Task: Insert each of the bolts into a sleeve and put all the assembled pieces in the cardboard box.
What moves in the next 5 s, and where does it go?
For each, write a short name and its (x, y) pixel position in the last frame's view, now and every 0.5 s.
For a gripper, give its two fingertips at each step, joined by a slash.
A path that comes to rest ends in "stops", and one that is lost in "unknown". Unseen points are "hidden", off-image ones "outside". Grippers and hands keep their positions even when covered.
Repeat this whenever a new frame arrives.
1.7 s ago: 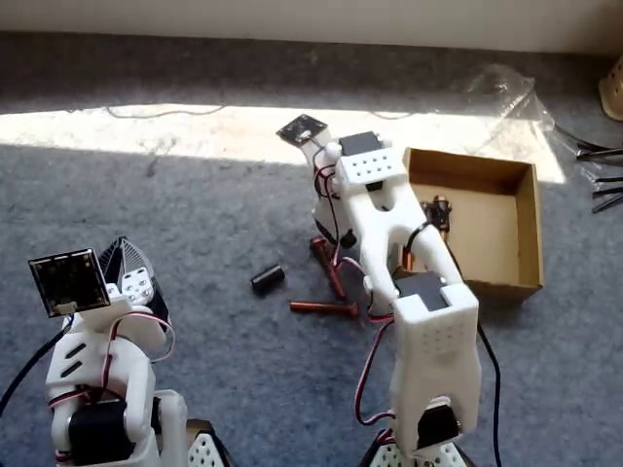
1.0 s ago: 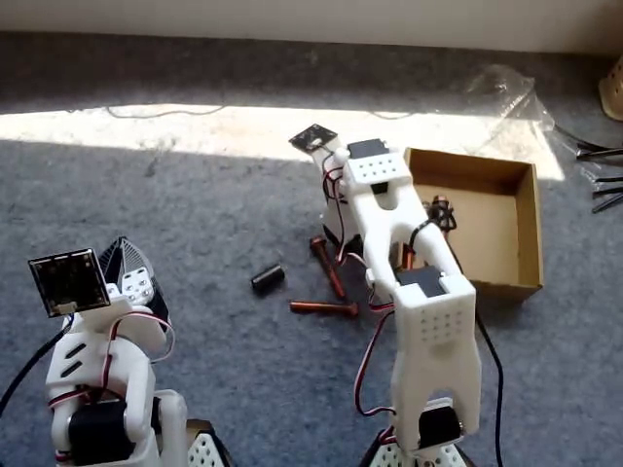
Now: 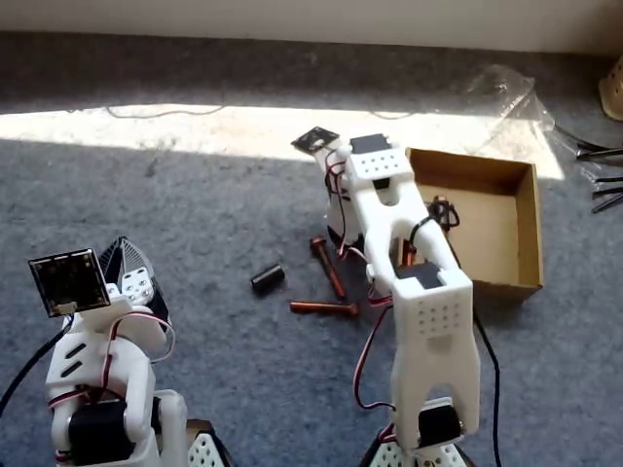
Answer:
black cylindrical sleeve: hidden hidden (385, 162) (392, 215) (403, 243) (415, 262) (426, 280) (449, 280) (455, 278) stops
left gripper: (119, 238)/(125, 238) (148, 233)/(154, 233) (156, 225)/(162, 225) (178, 224)/(184, 224) (208, 239)/(214, 241) (240, 256)/(244, 262) (272, 274)/(275, 283) (283, 283)/(284, 299) (294, 276)/(297, 302) (310, 271)/(315, 299) (320, 279)/(325, 305)
right gripper: (351, 248)/(369, 239) (373, 204)/(391, 196) (376, 174)/(397, 164) (381, 223)/(403, 212) (391, 249)/(414, 241) (402, 266)/(426, 261) (413, 282)/(438, 280) (437, 280)/(461, 282) (443, 277)/(467, 280) stops

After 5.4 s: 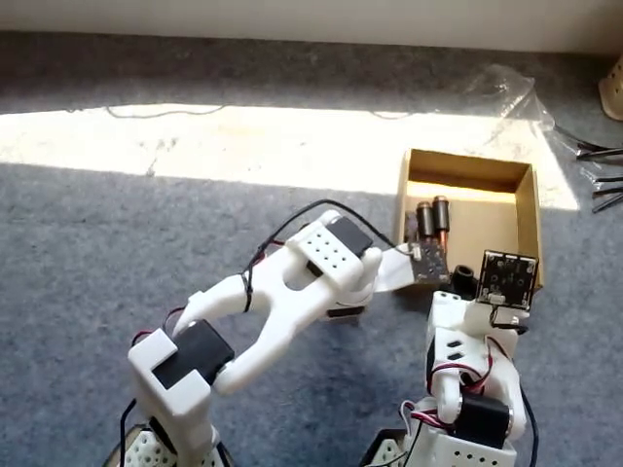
black cylindrical sleeve: (462, 278) (464, 278) (469, 283) (473, 289) (477, 294) stops
right gripper: (451, 278)/(474, 281) (453, 278)/(476, 281) (457, 282)/(480, 286) (461, 287)/(484, 292) (465, 291)/(489, 297) stops

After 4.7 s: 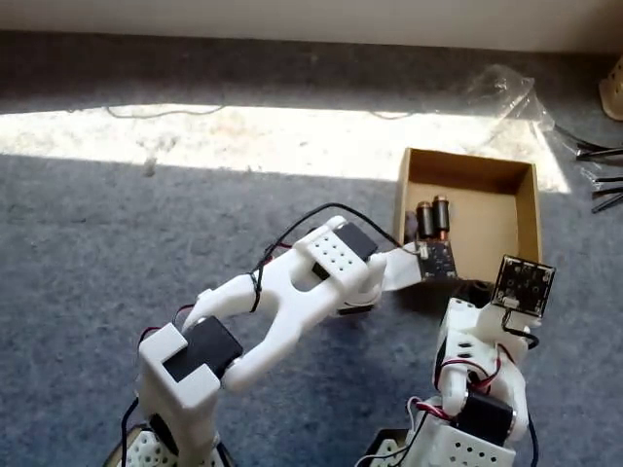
black cylindrical sleeve: (477, 294) (477, 294) (477, 294) (477, 294) (477, 294) (477, 294) (470, 293) (415, 281) (352, 267) (321, 261) (311, 260)
copper flange bolt: hidden hidden hidden hidden hidden hidden (281, 216) (260, 219) (245, 223) (242, 218) (242, 207)
left gripper: (332, 291)/(335, 312) (332, 293)/(335, 313) (334, 302)/(335, 315) (334, 302)/(335, 315) (331, 293)/(333, 306) (316, 252)/(324, 263) (279, 204)/(293, 208) (251, 197)/(269, 201) (234, 203)/(254, 206) (227, 199)/(249, 202) (225, 188)/(247, 191)
right gripper: (465, 291)/(489, 297) (465, 291)/(489, 297) (465, 291)/(489, 297) (465, 291)/(489, 297) (465, 291)/(489, 297) (465, 291)/(489, 297) (458, 291)/(481, 295) (403, 281)/(427, 279) (340, 268)/(363, 261) (309, 263)/(332, 253) (299, 261)/(321, 251)

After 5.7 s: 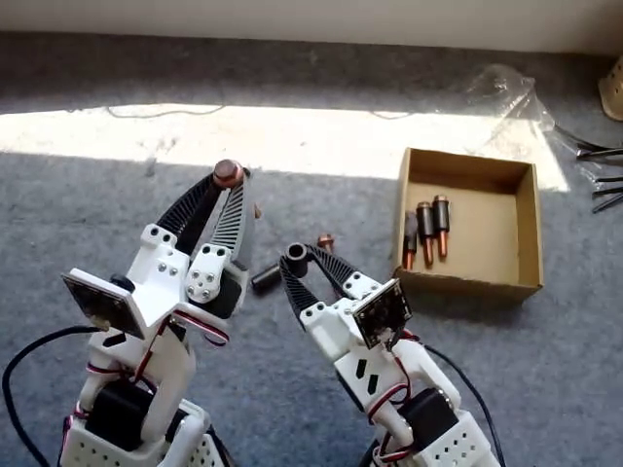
copper flange bolt: (241, 191) (275, 204) (289, 211) (289, 212) (287, 212) (292, 216) (294, 219) (293, 222) (294, 228) (297, 238) (299, 246)
left gripper: (222, 172)/(244, 175) (262, 183)/(283, 185) (279, 190)/(302, 194) (279, 192)/(302, 196) (275, 192)/(298, 197) (282, 195)/(304, 200) (285, 199)/(307, 204) (285, 201)/(307, 206) (287, 207)/(308, 212) (290, 217)/(312, 222) (293, 225)/(314, 231)

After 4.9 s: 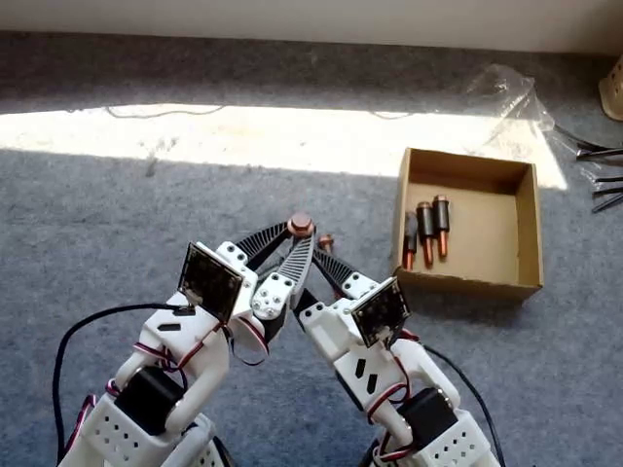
black cylindrical sleeve: hidden hidden hidden hidden hidden hidden (328, 249) (375, 243) (422, 237) (454, 200) hidden
copper flange bolt: (299, 246) (299, 246) (299, 247) (301, 250) (307, 252) (313, 254) (328, 255) (374, 248) (421, 242) (453, 211) (462, 213)
left gripper: (293, 225)/(314, 231) (293, 225)/(314, 231) (293, 225)/(315, 231) (287, 225)/(309, 231) (258, 211)/(279, 215) (228, 196)/(249, 199) (201, 190)/(221, 191) (187, 213)/(199, 214) (172, 237)/(178, 237) (136, 243)/(142, 243) (130, 246)/(136, 246)
right gripper: (284, 259)/(307, 247) (284, 259)/(307, 247) (284, 259)/(307, 247) (287, 258)/(309, 246) (293, 254)/(317, 243) (300, 250)/(324, 240) (315, 245)/(340, 237) (361, 238)/(388, 233) (408, 232)/(436, 230) (443, 202)/(467, 202) (453, 204)/(474, 205)

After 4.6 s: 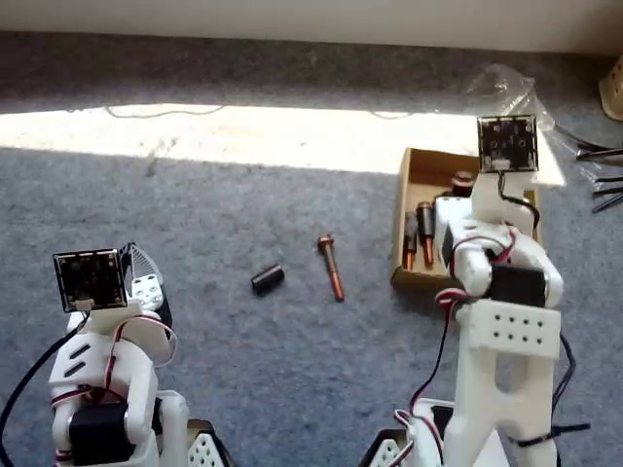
black cylindrical sleeve: (460, 193) hidden hidden (457, 218) stops
copper flange bolt: (459, 205) (463, 215) (460, 223) (458, 229) stops
left gripper: (128, 244)/(134, 244) (131, 247)/(137, 247) (131, 247)/(137, 247) (131, 247)/(137, 247) (129, 248)/(135, 248) (117, 250)/(123, 250) (100, 254)/(106, 254) stops
right gripper: (450, 196)/(473, 197) (454, 206)/(475, 208) (452, 213)/(474, 215) (438, 210)/(462, 210) (373, 196)/(395, 186) (298, 243)/(300, 220) (276, 286)/(267, 266) (274, 287)/(264, 266) stops

